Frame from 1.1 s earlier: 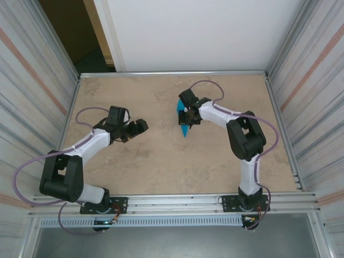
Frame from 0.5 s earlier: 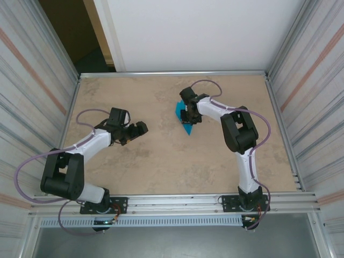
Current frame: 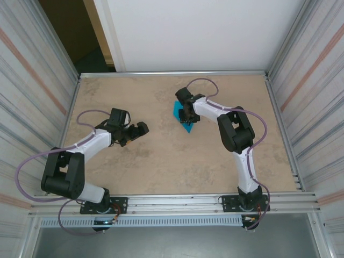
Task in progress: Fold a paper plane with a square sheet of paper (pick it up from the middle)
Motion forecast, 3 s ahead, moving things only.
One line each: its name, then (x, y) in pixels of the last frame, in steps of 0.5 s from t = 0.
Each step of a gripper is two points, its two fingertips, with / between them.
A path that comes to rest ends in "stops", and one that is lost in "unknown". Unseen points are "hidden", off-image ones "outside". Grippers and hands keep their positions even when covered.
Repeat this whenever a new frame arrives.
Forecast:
robot's left gripper: (132, 139)/(147, 131) (132, 139)/(147, 131) (132, 139)/(147, 131) (127, 129)/(142, 122) (95, 129)/(114, 122) (97, 126)/(116, 123) (103, 123)/(121, 123)
robot's right gripper: (184, 121)/(190, 120) (184, 117)/(190, 117) (184, 115)/(190, 114) (188, 104)/(199, 105) (237, 112)/(256, 120) (241, 125)/(260, 132) (235, 120)/(252, 123)

